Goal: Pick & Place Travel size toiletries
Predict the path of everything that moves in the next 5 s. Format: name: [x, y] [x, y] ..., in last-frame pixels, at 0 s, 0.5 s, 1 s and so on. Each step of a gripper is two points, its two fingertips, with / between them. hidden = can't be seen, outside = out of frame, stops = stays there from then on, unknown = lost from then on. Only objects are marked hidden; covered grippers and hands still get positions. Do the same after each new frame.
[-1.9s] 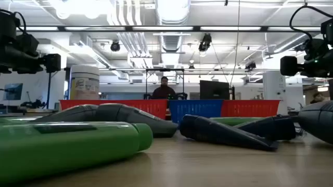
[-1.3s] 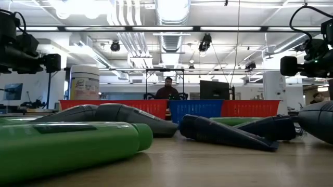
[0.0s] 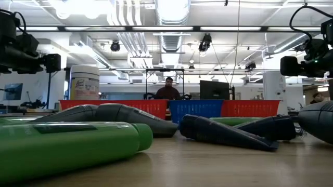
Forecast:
grey bottle: hidden hidden hidden hidden hidden hidden hidden hidden [254, 52] [249, 88] hidden
robot's right gripper: [286, 74]/[297, 75] [274, 71]/[280, 82] [258, 38]/[256, 57] [273, 50]/[291, 69] [312, 77]/outside [317, 96]/outside [328, 132]/outside outside [236, 55]/[249, 62] [232, 91]/[245, 95] [227, 95]/[244, 101]

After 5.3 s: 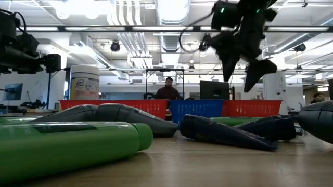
grey bottle: [319, 122] [321, 121] [322, 121] [323, 121] [287, 100] [251, 79] [245, 78] [238, 77] [240, 85] [245, 97] [249, 104]
robot's right gripper: [227, 81]/[246, 91] [282, 70]/[318, 85] [317, 111]/outside outside [266, 67]/[284, 73] [236, 81]/[247, 84] [240, 80]/[236, 81] [243, 85]/[228, 81] [247, 94]/[229, 89] [254, 96]/[232, 92] [266, 95]/[236, 90]

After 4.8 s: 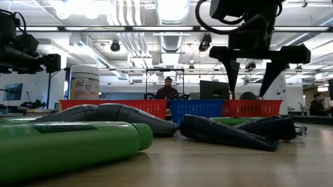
robot's left gripper: [42, 70]/[57, 70] [42, 70]/[57, 70] [42, 70]/[57, 70] [42, 70]/[57, 70] [42, 70]/[57, 70] [61, 59]/[67, 46] [86, 42]/[87, 26] [50, 68]/[59, 50] [19, 79]/[34, 58] outside/[14, 96] outside/[31, 103]
robot's right gripper: [260, 97]/[233, 91] [261, 80]/[240, 77] [256, 63]/[257, 80] [251, 62]/[254, 78] [250, 65]/[253, 78] [249, 66]/[253, 78] [254, 69]/[255, 79] [256, 69]/[258, 80] [257, 69]/[260, 80] [266, 71]/[267, 82] [266, 74]/[265, 82]

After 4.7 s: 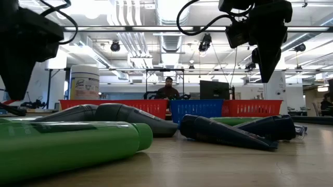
green bottle: [23, 125] [23, 125] [23, 125] [23, 125] [57, 102] [91, 79] [98, 88] hidden hidden hidden hidden
robot's left gripper: outside/[19, 101] [17, 108]/[51, 101] [10, 124]/[43, 122] [7, 137]/[42, 136] [13, 132]/[31, 131] [94, 72]/[103, 71] [99, 95]/[108, 94] [96, 97]/[113, 94] [104, 72]/[112, 61] [104, 80]/[102, 67] [122, 65]/[130, 37]
robot's right gripper: [266, 73]/[265, 82] [264, 75]/[263, 82] [263, 77]/[262, 82] [262, 76]/[262, 83] [261, 77]/[260, 83] [261, 77]/[260, 83] [257, 78]/[260, 83] [255, 77]/[258, 83] [256, 77]/[258, 84] [262, 76]/[260, 84] [269, 66]/[264, 74]

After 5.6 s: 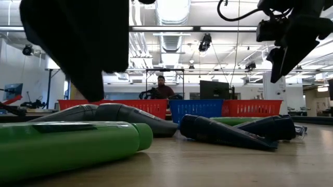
green bottle: [68, 148] [82, 148] [110, 129] [117, 82] [94, 89] hidden hidden hidden hidden hidden hidden
green bottle: [237, 124] [237, 124] [237, 124] [237, 124] [237, 124] [237, 124] [237, 124] [237, 124] [236, 124] [211, 84] [184, 44]
robot's left gripper: [95, 94]/[116, 64] [68, 148]/[94, 143] [65, 153]/[72, 160] [110, 59]/[129, 54] [85, 95]/[101, 92] [81, 97]/[99, 94] [99, 73]/[111, 68] [92, 65]/[100, 60] [87, 67]/[94, 63] [102, 55]/[102, 51] [144, 24]/[137, 31]
robot's right gripper: [282, 76]/[273, 83] [282, 76]/[272, 83] [279, 76]/[270, 82] [277, 74]/[269, 81] [276, 69]/[269, 80] [255, 50]/[252, 76] [269, 87]/[257, 104] [236, 106]/[233, 111] [248, 136]/[246, 135] [231, 78]/[229, 83] [183, 39]/[186, 49]

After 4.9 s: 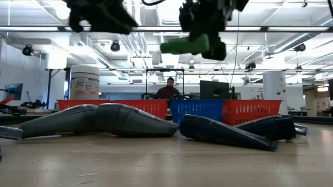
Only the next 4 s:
green bottle: [186, 45] [179, 41] [163, 45] [144, 51] [104, 68] hidden hidden hidden hidden
dark blue tube: [265, 129] [265, 129] [265, 129] [265, 129] [265, 129] [265, 129] [264, 129] [263, 128] [235, 86]
robot's left gripper: [138, 25]/[131, 32] [165, 30]/[160, 40] [178, 39]/[175, 46] [151, 55]/[150, 58] [102, 74]/[108, 70] [92, 98]/[105, 91] [103, 68]/[110, 58] [100, 51]/[104, 37] [94, 38]/[96, 19]
robot's right gripper: [191, 41]/[193, 52] [180, 36]/[182, 47] [180, 33]/[183, 45] [195, 33]/[201, 52] [197, 42]/[211, 55] [201, 46]/[210, 61] [257, 77]/[244, 92] [270, 138]/[257, 132] [244, 99]/[243, 100]

